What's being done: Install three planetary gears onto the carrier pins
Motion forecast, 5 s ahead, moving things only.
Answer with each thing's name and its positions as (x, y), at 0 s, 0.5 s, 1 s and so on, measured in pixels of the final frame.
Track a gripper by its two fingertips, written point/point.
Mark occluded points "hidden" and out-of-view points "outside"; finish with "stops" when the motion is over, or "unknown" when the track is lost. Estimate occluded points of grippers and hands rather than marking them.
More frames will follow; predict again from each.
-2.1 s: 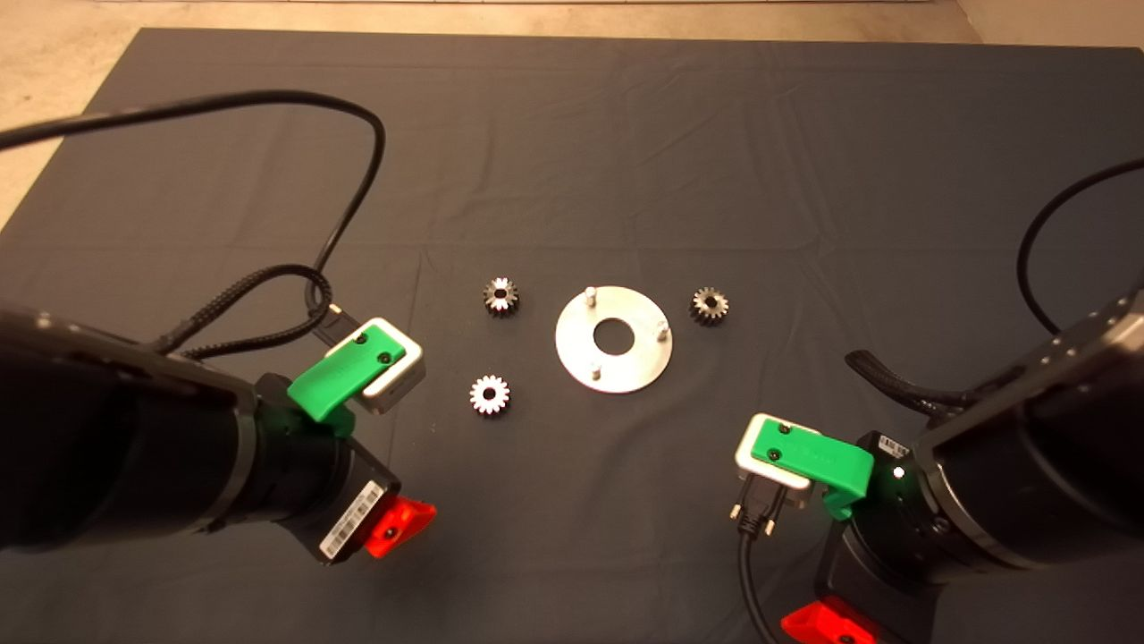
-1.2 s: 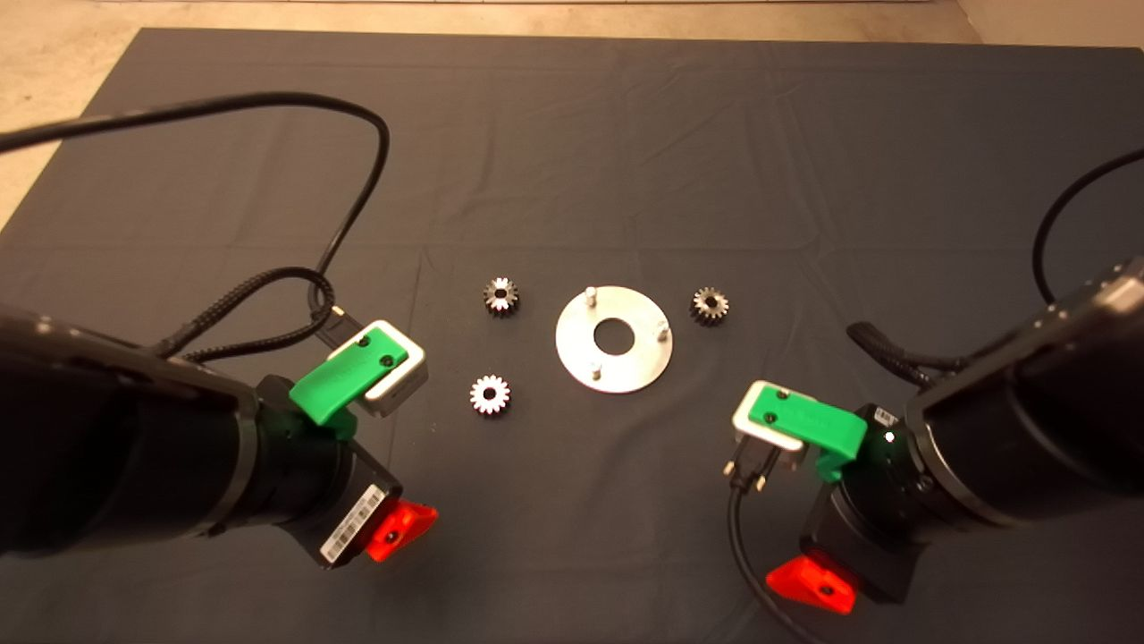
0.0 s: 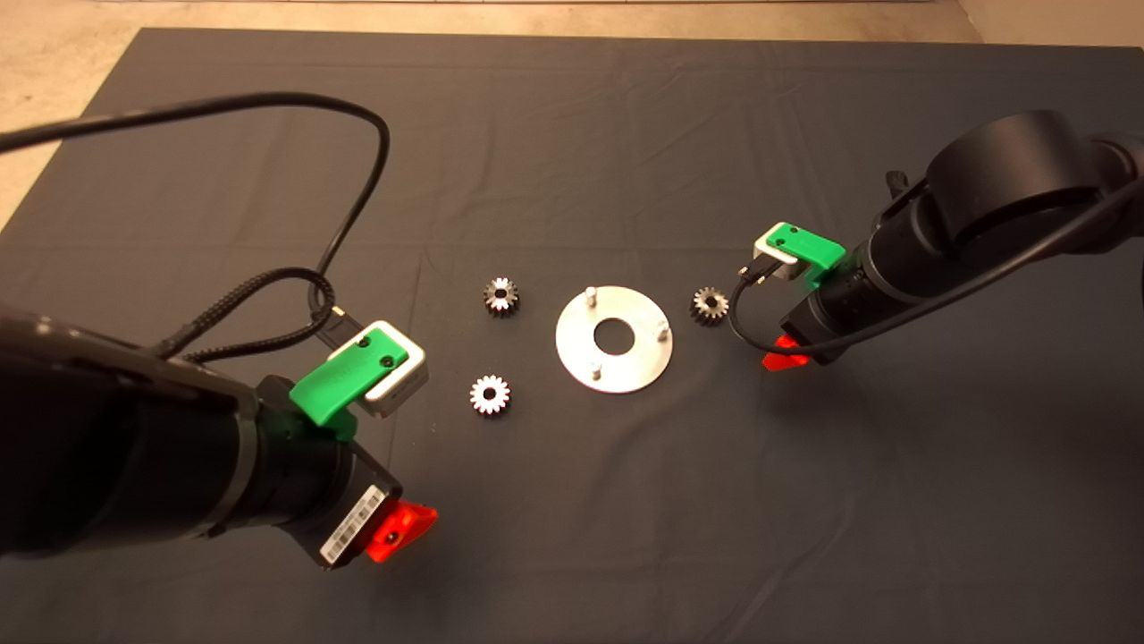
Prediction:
small metal gear: (710, 306) (710, 306) (710, 306) (710, 306) hidden hidden hidden hidden (710, 304) (715, 291) (713, 276)
robot's right gripper: (771, 360)/(820, 316) (753, 361)/(797, 324) (731, 348)/(771, 318) (721, 329)/(759, 304) (702, 331)/(738, 305) (696, 337)/(732, 311) (692, 327)/(729, 305) (690, 320)/(726, 299) (693, 312)/(720, 297) (700, 296)/(724, 283) (697, 297)/(720, 284)

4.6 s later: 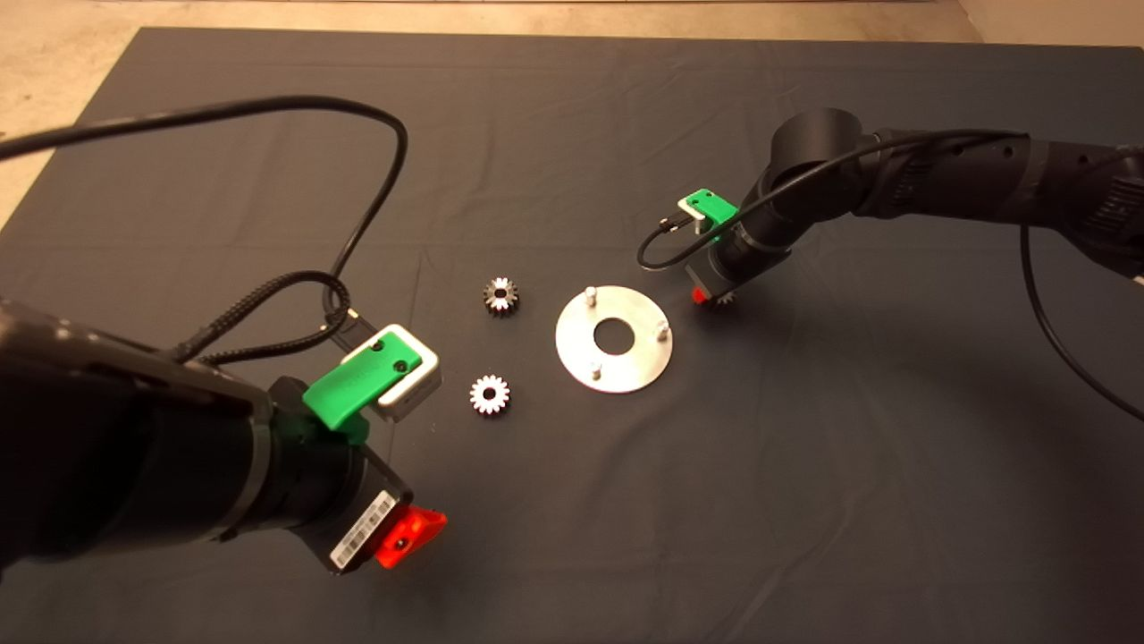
small metal gear: (717, 288) (712, 273) (707, 257) (701, 260) (697, 297) (704, 323) (693, 341) (679, 336) (675, 323) stops
robot's right gripper: (700, 296)/(724, 283) (695, 297)/(718, 285) (694, 271)/(717, 259) (682, 260)/(705, 247) (678, 306)/(699, 289) (685, 329)/(705, 308) (669, 339)/(688, 318) (663, 337)/(682, 317) (660, 319)/(679, 299) stops

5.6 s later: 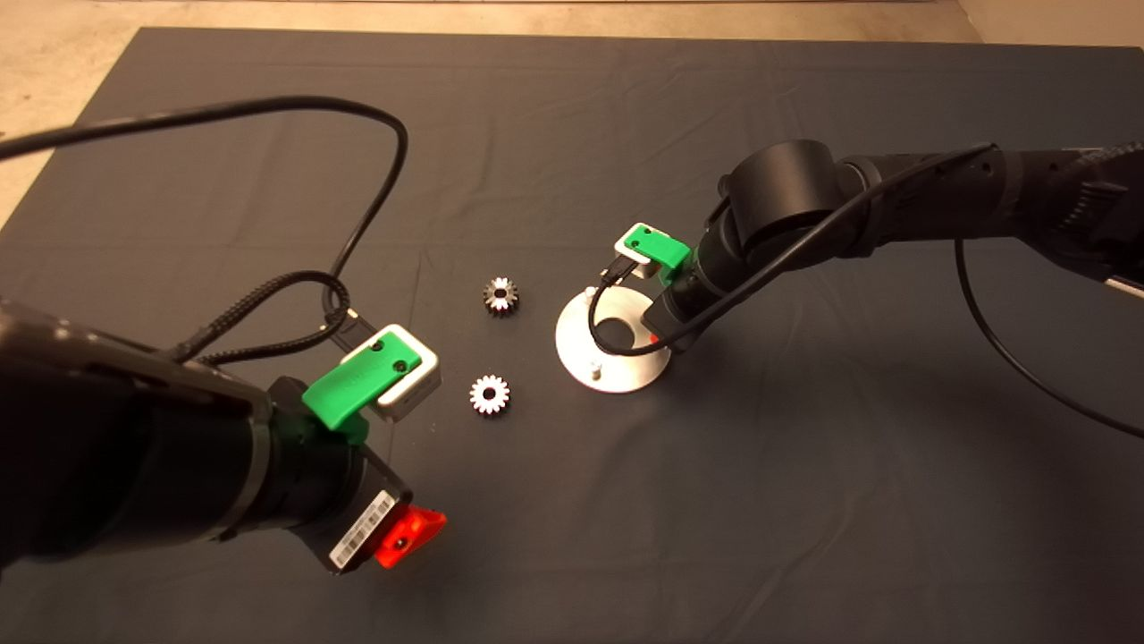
robot's right gripper: (656, 335)/(675, 315) (652, 323)/(671, 304) (652, 329)/(670, 310) (651, 328)/(669, 310) (651, 328)/(670, 309) (645, 331)/(664, 313) (643, 329)/(662, 312) (643, 329)/(663, 311) (642, 333)/(667, 310) (637, 325)/(671, 294) (651, 331)/(688, 295)

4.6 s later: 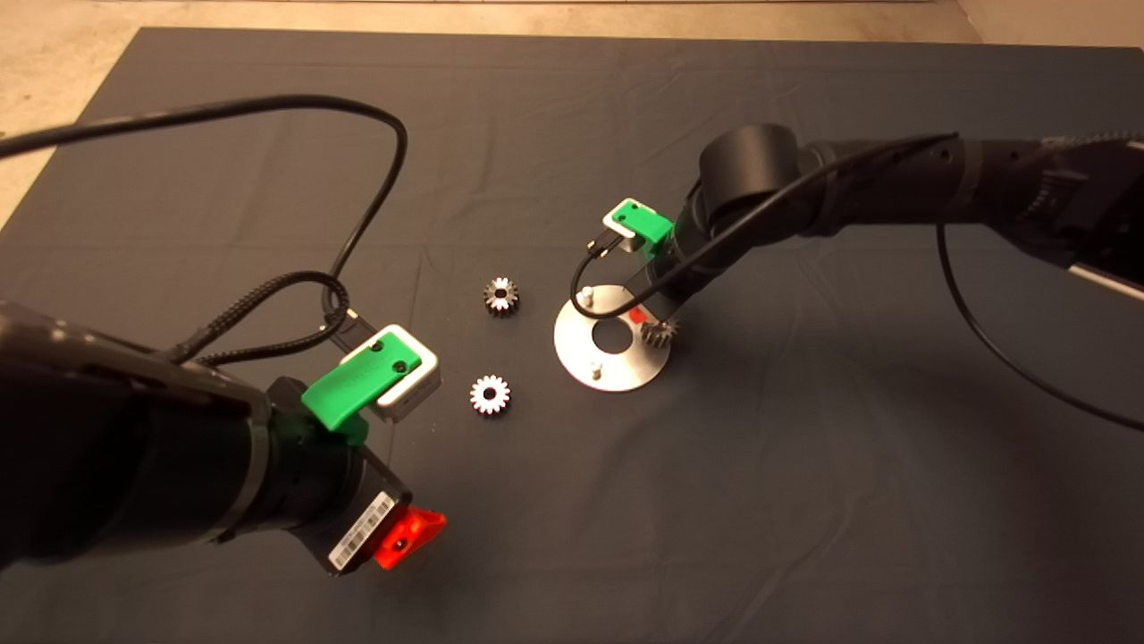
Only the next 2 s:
robot's left gripper: (347, 439)/(431, 517) (347, 439)/(431, 517) (350, 438)/(432, 519) (397, 430)/(469, 524) (452, 380)/(514, 473)
robot's right gripper: (637, 317)/(673, 284) (658, 343)/(694, 305) (722, 455)/(750, 398) (784, 529)/(812, 462) (825, 572)/(852, 499)

